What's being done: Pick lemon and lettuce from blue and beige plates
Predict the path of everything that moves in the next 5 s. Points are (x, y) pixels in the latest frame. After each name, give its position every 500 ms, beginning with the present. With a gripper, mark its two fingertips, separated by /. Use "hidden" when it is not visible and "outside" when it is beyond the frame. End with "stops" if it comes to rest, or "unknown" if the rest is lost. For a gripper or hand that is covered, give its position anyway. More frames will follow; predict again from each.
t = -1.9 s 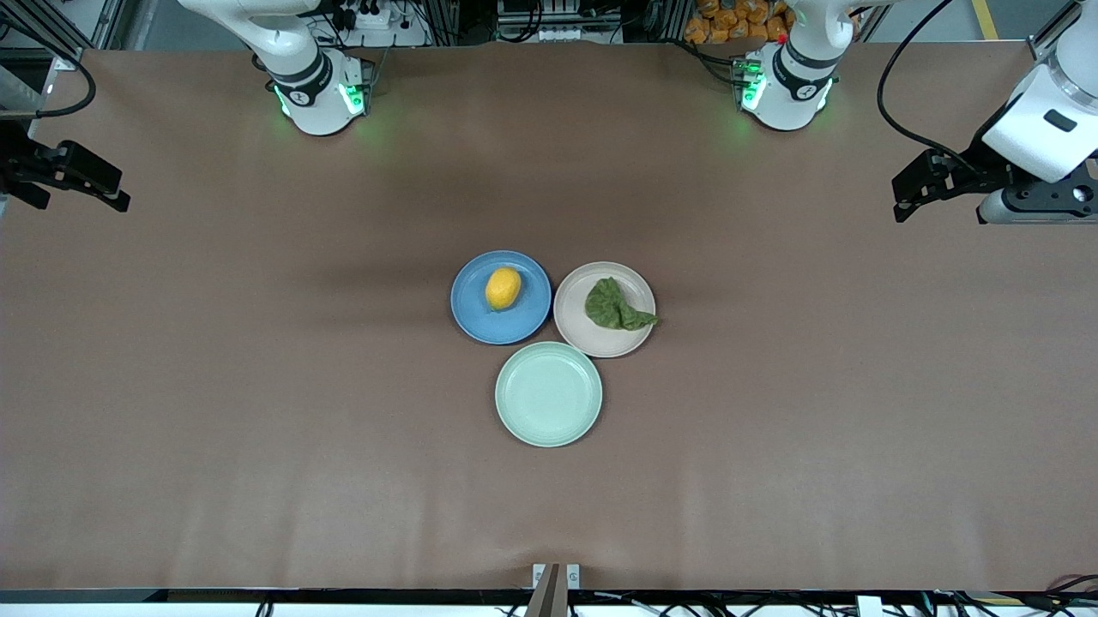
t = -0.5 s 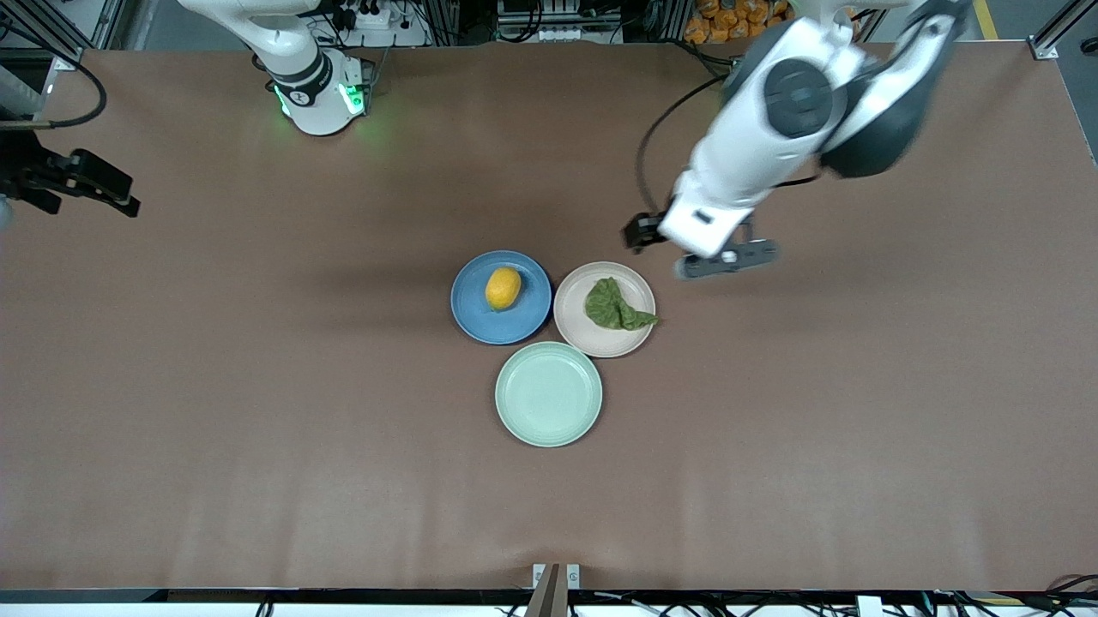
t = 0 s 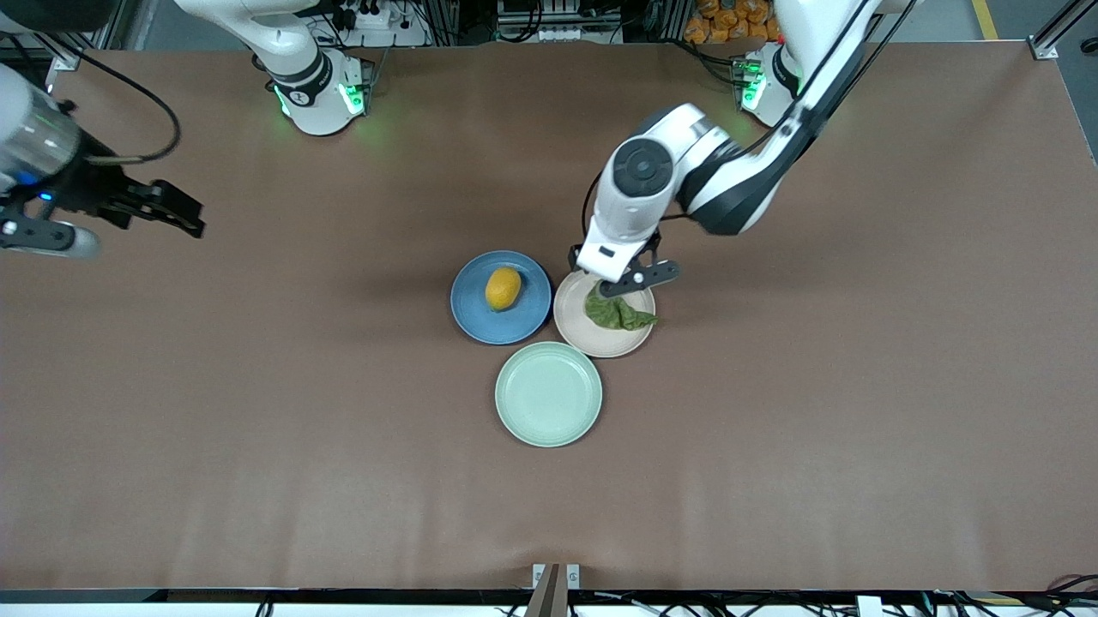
yellow lemon: (503, 288) (503, 288) (503, 288) (503, 288) (503, 288) (502, 289) (502, 293) (501, 297) (484, 303) (426, 317) (358, 341)
green lettuce leaf: (616, 307) (616, 307) (616, 307) (616, 307) (647, 315) (687, 323) (739, 331) (790, 339) (819, 343) (796, 339) (796, 339)
robot's left gripper: (586, 269)/(629, 256) (589, 290)/(626, 278) (600, 298)/(628, 288) (611, 296)/(615, 295) (628, 301)/(629, 300) (693, 298)/(694, 298) (808, 311)/(809, 311) (870, 317)/(872, 317) (817, 332)/(818, 332) (799, 331)/(815, 330) (812, 331)/(860, 327)
robot's right gripper: (136, 224)/(203, 232) (230, 247)/(291, 260) (322, 272)/(376, 287) (396, 289)/(444, 306) (442, 292)/(485, 312) (466, 286)/(505, 305) (483, 279)/(521, 296) (494, 284)/(518, 295) (480, 293)/(505, 305) (415, 310)/(443, 321) (336, 341)/(366, 348)

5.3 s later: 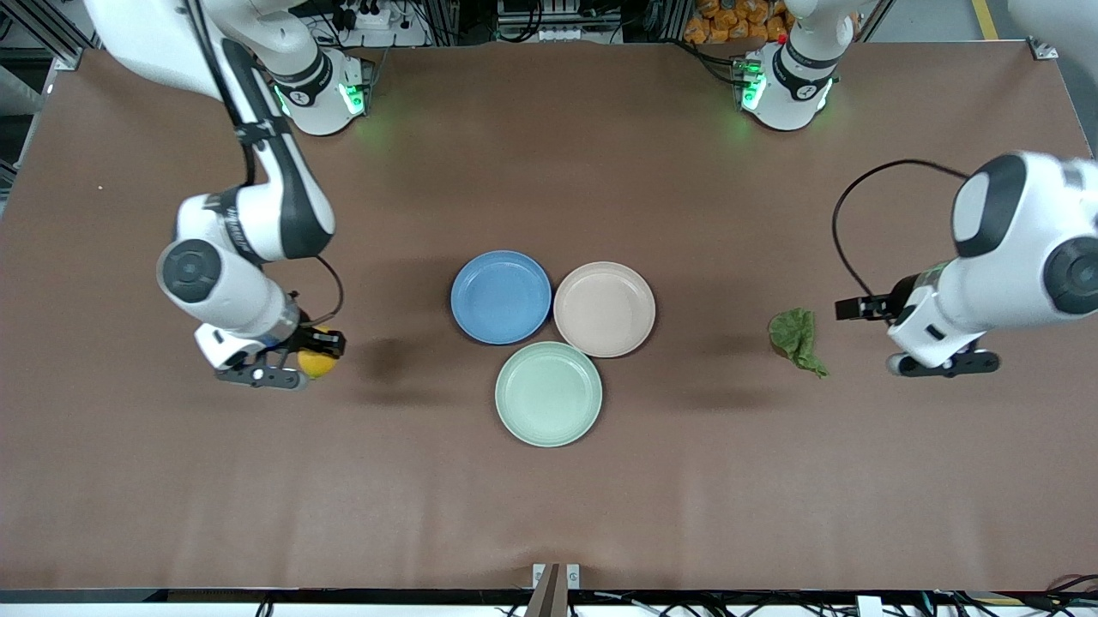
yellow lemon: (317, 355) (314, 318) (268, 337) (248, 366) (253, 364) (260, 361) stops
robot's left gripper: (843, 314)/(899, 310) (874, 281)/(940, 276) (888, 261)/(960, 254) (893, 254)/(966, 247) (888, 247)/(963, 240) (892, 243)/(966, 235) (897, 233)/(969, 228) (911, 222)/(982, 216) (906, 219)/(977, 214) stops
robot's right gripper: (303, 350)/(335, 353) (304, 308)/(338, 307) (254, 327)/(290, 328) (233, 363)/(266, 364) (232, 365)/(262, 365) (245, 355)/(276, 354) (228, 347)/(273, 347) (222, 328)/(267, 326) (190, 311)/(236, 306) (167, 311)/(215, 308) (117, 305)/(172, 303)

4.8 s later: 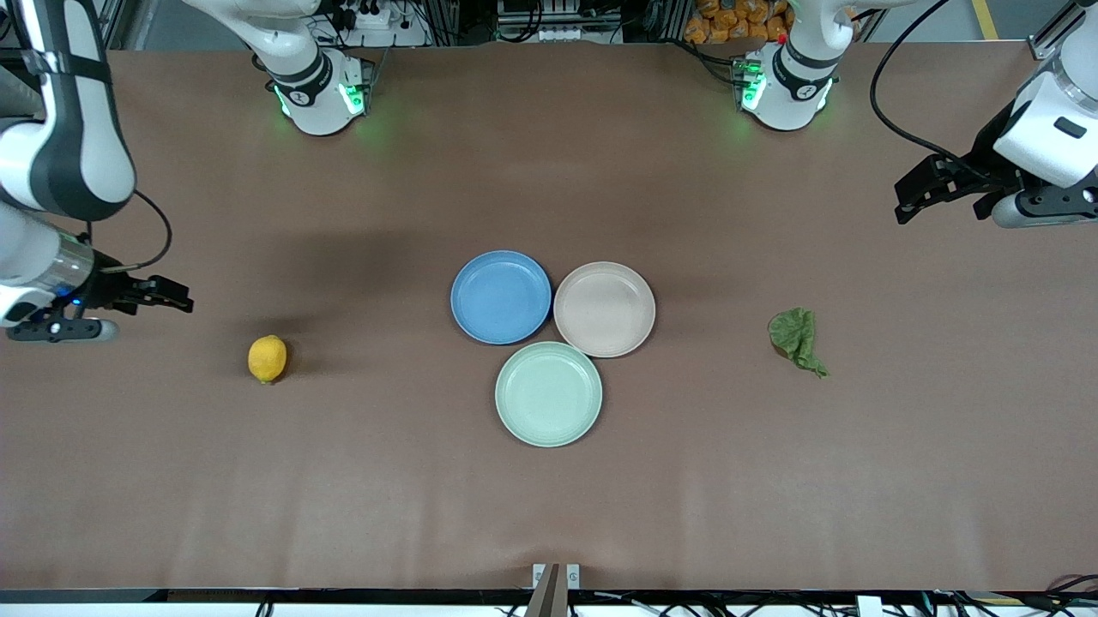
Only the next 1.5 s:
robot's right gripper: (137, 309)/(188, 307) (76, 297)/(136, 294) (26, 285)/(97, 280) (34, 270)/(110, 260)

